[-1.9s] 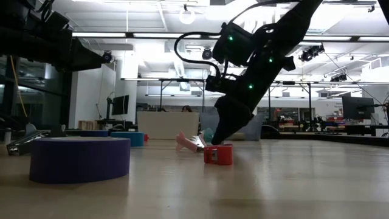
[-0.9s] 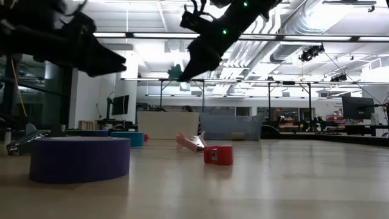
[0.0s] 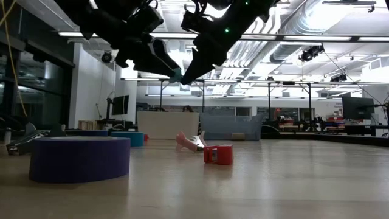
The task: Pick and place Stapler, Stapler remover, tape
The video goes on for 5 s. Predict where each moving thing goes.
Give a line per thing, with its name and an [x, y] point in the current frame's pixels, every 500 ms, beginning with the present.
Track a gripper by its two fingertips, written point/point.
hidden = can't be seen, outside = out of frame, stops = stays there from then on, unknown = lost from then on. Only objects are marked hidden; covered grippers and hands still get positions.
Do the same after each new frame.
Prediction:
teal staple remover: [177, 76] [179, 72] [178, 72] [178, 73] [175, 78] [168, 96] hidden hidden hidden hidden hidden
robot's left gripper: [181, 71]/[175, 75] [181, 70]/[178, 73] [180, 71]/[179, 72] [180, 71]/[179, 73] [171, 75]/[172, 78] [163, 93]/[166, 95] [169, 106]/[172, 108] [163, 105]/[171, 110] [165, 105]/[173, 109] [148, 108]/[151, 113] [135, 124]/[140, 130]
robot's right gripper: [183, 82]/[184, 81] [185, 77]/[186, 77] [185, 77]/[185, 76] [186, 78]/[187, 77] [208, 93]/[211, 90] [231, 105]/[235, 102] [233, 107]/[237, 104] [240, 110]/[242, 108] [243, 92]/[246, 91] [246, 88]/[249, 87] [247, 88]/[249, 87]

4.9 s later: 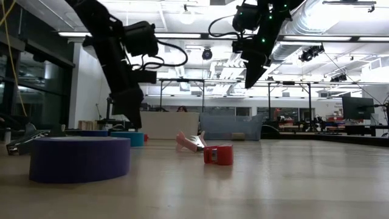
robot's left gripper: [137, 121]/[141, 127] [128, 132]/[134, 139] [124, 143]/[134, 146] [127, 140]/[136, 145] [129, 145]/[139, 149] [131, 147]/[136, 149] [132, 147]/[136, 149] [131, 144]/[141, 147] [134, 141]/[145, 142] [134, 142]/[141, 143] [134, 143]/[138, 144]
robot's right gripper: [247, 88]/[249, 87] [246, 88]/[248, 88] [244, 87]/[246, 87] [240, 85]/[241, 85] stops

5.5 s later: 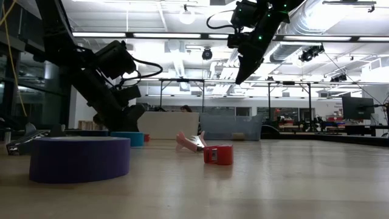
small red tape roll: [144, 138] [142, 137] [143, 137] [149, 135] [164, 122] [195, 84] [208, 68] [209, 65] [210, 64] [210, 64] [212, 68]
robot's left gripper: [134, 144]/[138, 144] [131, 142]/[136, 147] [132, 143]/[135, 147] [135, 142]/[137, 144] [164, 121]/[166, 123] [196, 81]/[198, 82] [205, 68]/[207, 69] [207, 64]/[209, 65] [207, 65]/[209, 65] [207, 65]/[210, 66] [203, 68]/[206, 69]
robot's right gripper: [237, 84]/[238, 84] [237, 84]/[238, 84] [237, 84]/[238, 84] [236, 83]/[237, 84] [227, 73]/[225, 75] [216, 65]/[213, 65] [214, 67]/[211, 65] [211, 64]/[209, 63] [212, 65]/[211, 64] [213, 65]/[212, 65] [216, 68]/[215, 67]

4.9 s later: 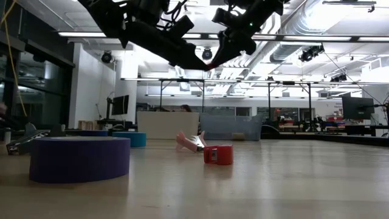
small red tape roll: [210, 66] [219, 75] [228, 89] [226, 103] [223, 111] [226, 124] [229, 134] stops
robot's left gripper: [205, 67]/[207, 69] [198, 72]/[201, 75] [183, 88]/[189, 94] [174, 86]/[179, 92] [166, 81]/[171, 87] [165, 83]/[170, 88] [164, 85]/[169, 90] [134, 103]/[140, 108] [107, 117]/[111, 120] [99, 121]/[105, 124] [96, 131]/[100, 135]
robot's right gripper: [214, 67]/[213, 66] [223, 74]/[223, 74] [231, 87]/[232, 87] [227, 97]/[229, 98] [224, 110]/[225, 110] [226, 121]/[229, 122] [224, 120]/[231, 122] [226, 93]/[233, 97] [237, 71]/[242, 76] [239, 70]/[244, 75] [241, 71]/[246, 76]

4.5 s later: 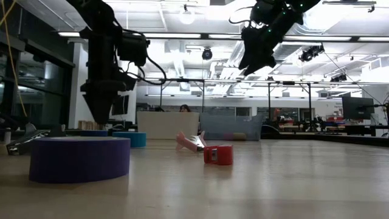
dark blue tape roll: [94, 136] [94, 136] [107, 131] [138, 118] [179, 74] [202, 33] [206, 19] [206, 18] [206, 21] [210, 24] [219, 41]
robot's left gripper: [99, 121]/[105, 124] [96, 131]/[100, 135] [97, 138]/[98, 140] [123, 134]/[123, 133] [194, 66]/[194, 65] [209, 25]/[209, 24] [210, 13]/[210, 12] [210, 14]/[210, 12] [210, 15]/[210, 13] [209, 27]/[209, 19] [196, 45]/[197, 38]
robot's right gripper: [239, 70]/[244, 75] [241, 71]/[246, 76] [242, 72]/[247, 77] [242, 70]/[245, 76] [234, 57]/[234, 65] [215, 30]/[213, 37] [207, 19]/[205, 26] [206, 22]/[205, 24] [206, 24]/[206, 25] [208, 28]/[208, 29] [218, 45]/[218, 46]

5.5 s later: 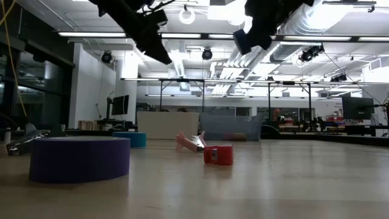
dark blue tape roll: [242, 42] [295, 36] [341, 23] [349, 1] hidden hidden hidden hidden hidden hidden hidden
robot's left gripper: [168, 64]/[171, 63] [160, 70]/[162, 71] [161, 69]/[162, 71] [161, 69]/[162, 71] [161, 69]/[162, 71] [160, 70]/[160, 72] [160, 71]/[160, 72] [158, 72]/[158, 74] [150, 78]/[150, 78] [140, 96]/[142, 92] [130, 118]/[134, 114]
robot's right gripper: [241, 48]/[241, 49] [279, 52]/[279, 53] [363, 34]/[363, 36] outside outside outside outside outside outside [319, 78]/[321, 84] [279, 68]/[282, 75]

